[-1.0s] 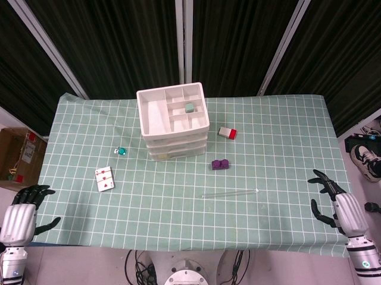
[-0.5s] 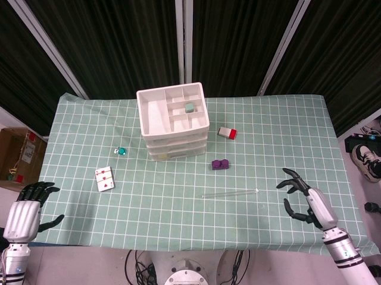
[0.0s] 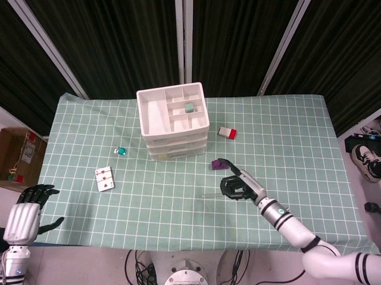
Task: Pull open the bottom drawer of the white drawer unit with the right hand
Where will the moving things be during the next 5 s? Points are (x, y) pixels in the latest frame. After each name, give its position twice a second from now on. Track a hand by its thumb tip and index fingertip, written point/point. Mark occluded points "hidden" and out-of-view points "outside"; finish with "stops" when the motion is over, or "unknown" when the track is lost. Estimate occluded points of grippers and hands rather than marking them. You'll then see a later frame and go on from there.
clear plastic drawer: (177, 148) (177, 148) (177, 148) (177, 148) (177, 149) (175, 152) (175, 155) stops
yellow cube: (162, 156) (162, 156) (162, 156) (162, 156) (162, 156) (160, 158) (160, 162) stops
left robot hand: (64, 218)/(60, 192) (60, 219)/(56, 193) (58, 217)/(54, 191) stops
right robot hand: (225, 185)/(218, 159) (188, 178)/(184, 158) (180, 175)/(177, 157) (176, 172)/(173, 156) (174, 171)/(170, 157) (175, 174)/(169, 161) (178, 182)/(170, 169) (186, 182)/(177, 162) (195, 178)/(184, 160) (193, 175)/(182, 159) (193, 174)/(183, 159)

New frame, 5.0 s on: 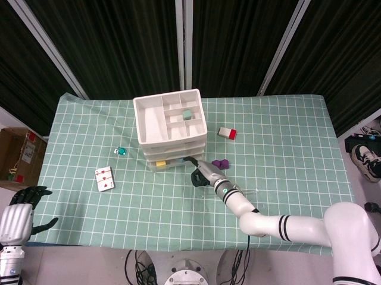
clear plastic drawer: (176, 158) (178, 167) (179, 173) stops
blue cube: (181, 159) (183, 170) (184, 178) (185, 179) (185, 179) (184, 180) (182, 179) (207, 177) (228, 181) (230, 183) (230, 183)
yellow cube: (161, 164) (162, 177) (163, 185) stops
right robot hand: (193, 174)/(183, 159) (200, 188)/(188, 176) (203, 195)/(189, 182) (204, 194)/(190, 166) (191, 180)/(179, 164) (186, 183)/(172, 167) (185, 183)/(174, 170) (211, 183)/(201, 170) (235, 187)/(222, 168) (259, 190)/(251, 159) (289, 189)/(292, 153)

